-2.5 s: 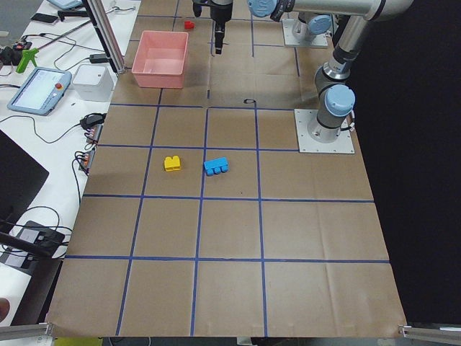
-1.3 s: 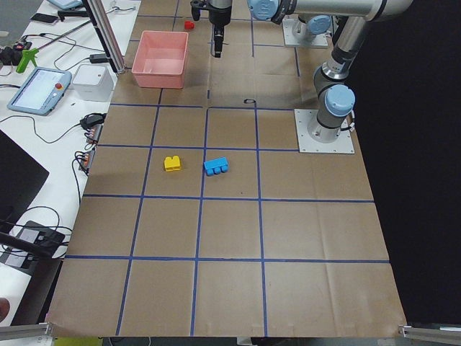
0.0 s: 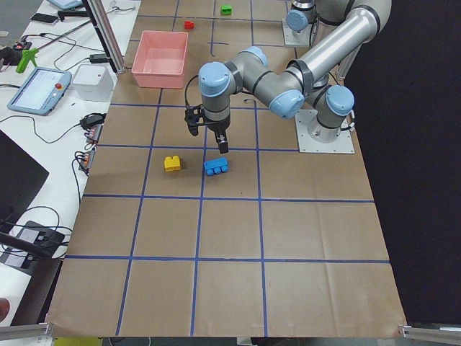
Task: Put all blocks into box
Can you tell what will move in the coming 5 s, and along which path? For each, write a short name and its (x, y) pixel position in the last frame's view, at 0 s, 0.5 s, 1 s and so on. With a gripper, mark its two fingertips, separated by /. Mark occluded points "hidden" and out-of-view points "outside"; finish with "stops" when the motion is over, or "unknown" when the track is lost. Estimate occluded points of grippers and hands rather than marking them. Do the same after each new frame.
blue block: (216, 167) (216, 167) (216, 167) (216, 167) (216, 167) (216, 167) (213, 163) (211, 160) (208, 157) (192, 136) (178, 94)
green block: (226, 10) (226, 10) (226, 10) (226, 9) (225, 6) (224, 3) (202, 10) (180, 17) (158, 24) (154, 41) hidden
robot's left gripper: (223, 152)/(218, 132) (224, 161)/(217, 142) (219, 165)/(213, 147) (215, 172)/(209, 154) (216, 174)/(211, 157) (216, 174)/(212, 160) (215, 174)/(211, 161) (214, 174)/(211, 162) (207, 167)/(204, 155) (191, 148)/(189, 134) (170, 106)/(172, 94)
robot's right gripper: outside outside (226, 5)/outside (227, 11)/(223, 3) (226, 13)/(223, 5) (224, 8)/(222, 3) outside outside (157, 25)/(158, 20) (153, 44)/(155, 40) (153, 44)/(156, 37)

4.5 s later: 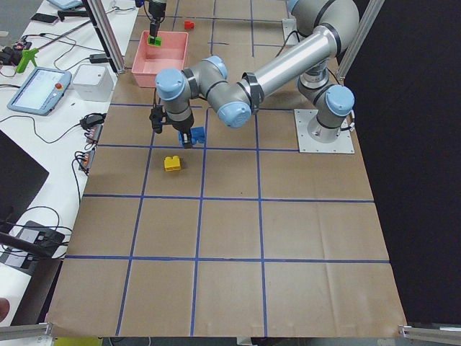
blue block: (192, 136) (178, 94) (168, 67) (166, 70) (164, 72) (162, 74) hidden hidden hidden (162, 74) (162, 74)
green block: (154, 41) hidden hidden hidden hidden (160, 65) stops
red block: (189, 24) hidden hidden hidden hidden hidden hidden (187, 21) (178, 20) (173, 25) (172, 42)
robot's left gripper: (191, 148)/(189, 134) (170, 106)/(172, 94) (161, 66)/(166, 56) (158, 54)/(163, 45) (158, 63)/(162, 54) (155, 56)/(161, 43) (148, 57)/(154, 44) (145, 102)/(146, 86) (151, 144)/(151, 124) (163, 164)/(162, 145) (168, 169)/(167, 151)
robot's right gripper: (153, 44)/(155, 40) (153, 44)/(156, 37) (160, 18)/(161, 8) (179, 22)/(179, 12) (190, 27)/(190, 18) (189, 30)/(189, 21) (189, 31)/(189, 24) (186, 25)/(186, 22) (178, 14)/(178, 12) (166, 33)/(167, 31) (160, 47)/(161, 45)

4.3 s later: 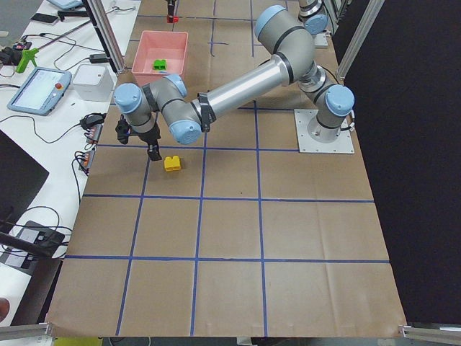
yellow block: (172, 164) (172, 164) (172, 164) (172, 163) (171, 163) (163, 126) (156, 90) (156, 72) (159, 63) (160, 62) (159, 66)
red block: (173, 19) (172, 36) (172, 53) (173, 64) (179, 63) stops
robot's left gripper: (160, 159)/(159, 140) (167, 168)/(165, 150) (172, 170)/(170, 152) (175, 171)/(173, 155) (173, 169)/(172, 157) (165, 153)/(164, 140) (154, 103)/(155, 91) (158, 60)/(157, 49) (161, 61)/(159, 52) (161, 66)/(159, 55) (158, 59)/(157, 45)
robot's right gripper: (171, 24)/(172, 22) (160, 45)/(161, 43) (159, 48)/(162, 44) (159, 47)/(162, 41) (165, 34)/(167, 27) outside outside stops

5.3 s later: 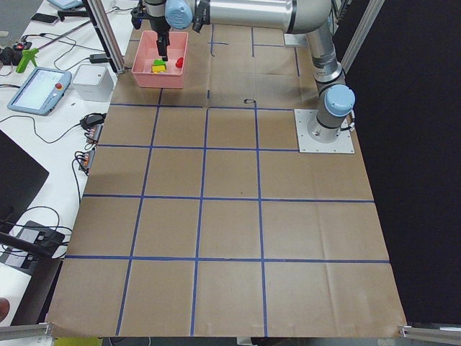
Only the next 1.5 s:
robot's left gripper: (166, 61)/(167, 47) (197, 67)/(200, 52) (212, 55)/(213, 41) (213, 54)/(214, 39)

